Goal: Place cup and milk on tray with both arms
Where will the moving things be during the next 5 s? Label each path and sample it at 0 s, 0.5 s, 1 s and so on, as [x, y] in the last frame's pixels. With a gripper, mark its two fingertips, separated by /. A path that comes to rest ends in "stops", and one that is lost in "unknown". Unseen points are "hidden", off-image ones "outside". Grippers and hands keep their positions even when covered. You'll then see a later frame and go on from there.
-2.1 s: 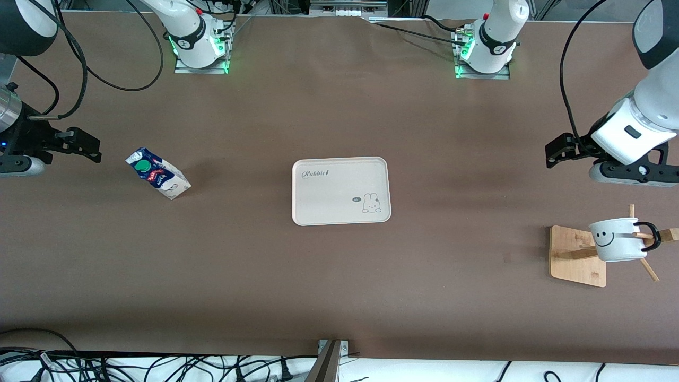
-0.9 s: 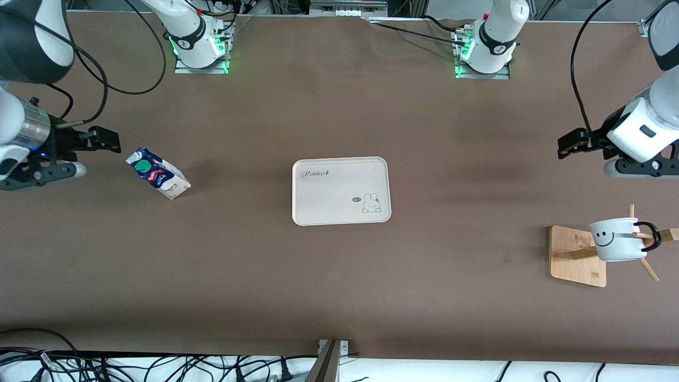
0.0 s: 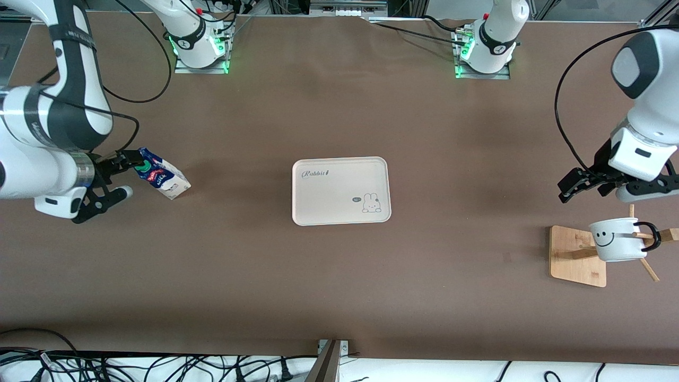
blue and white milk carton: [159, 174] [159, 174] [159, 174] [159, 174] [159, 174] [159, 174] [159, 174] [159, 174] [163, 169] [173, 159] [233, 158]
white smiley mug: [621, 239] [621, 239] [621, 239] [621, 240] [622, 242] [622, 244] [624, 247] [616, 236] [589, 209] [557, 181] [526, 158]
robot's left gripper: [562, 201]/[598, 195] [569, 211]/[594, 201] [580, 227]/[601, 216] [583, 236]/[605, 225] [587, 238]/[609, 227] [592, 236]/[601, 232] [597, 234]/[598, 233] [590, 227]/[592, 226] [576, 187]/[578, 187] [543, 156]/[545, 157] [515, 131]/[517, 131]
robot's right gripper: [111, 180]/[141, 163] [122, 185]/[148, 167] [130, 184]/[155, 166] [130, 178]/[154, 159] [126, 177]/[148, 156] [129, 176]/[150, 154] [133, 175]/[154, 154] [139, 171]/[152, 157] [140, 166]/[150, 156] [151, 145]/[164, 135] [220, 140]/[235, 134]

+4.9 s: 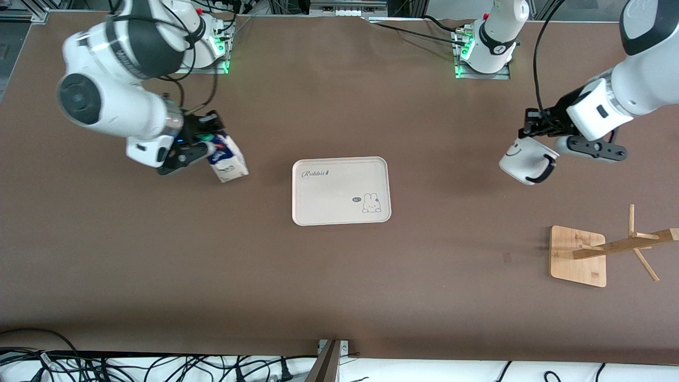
blue and white milk carton: [224, 156] [275, 168] [301, 172] [304, 174] [311, 171] stops
white smiley mug: [528, 161] [514, 143] [506, 137] [497, 129] [483, 124] [466, 136] [424, 152] [392, 165] [378, 172] stops
robot's left gripper: [519, 135]/[521, 135] [510, 117]/[512, 117] [510, 112]/[512, 113] [496, 103]/[498, 103] [478, 104]/[481, 104] [450, 131]/[452, 131] [408, 149]/[410, 148] [372, 163]/[373, 162] [361, 172]/[362, 171] [359, 172]/[360, 171] [354, 178]/[368, 168]
robot's right gripper: [208, 139]/[222, 132] [266, 149]/[281, 145] [294, 153]/[308, 151] [297, 158]/[310, 156] [306, 153]/[319, 150] [292, 153]/[320, 148] [254, 151]/[288, 146] [186, 143]/[225, 142] [132, 152]/[173, 151] [72, 161]/[113, 164] [63, 167]/[107, 168]

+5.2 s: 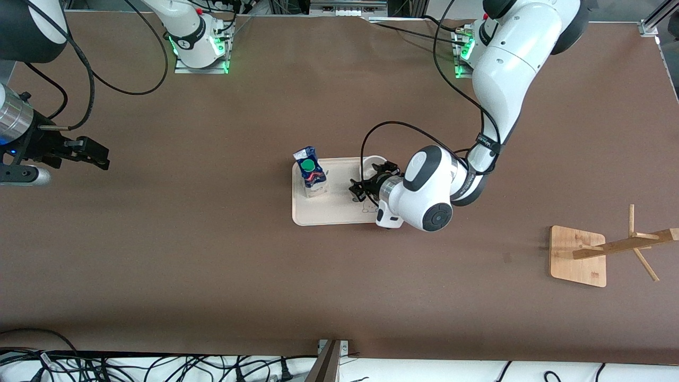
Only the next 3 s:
robot's left gripper: [351, 180]/[371, 166] [372, 177]/[399, 163] [421, 170]/[454, 165] [483, 167]/[522, 172] [542, 143]/[587, 148] [546, 148]/[589, 151] [548, 143]/[590, 146]
robot's right gripper: [61, 164]/[105, 166] [46, 157]/[90, 160] [46, 157]/[90, 159] stops

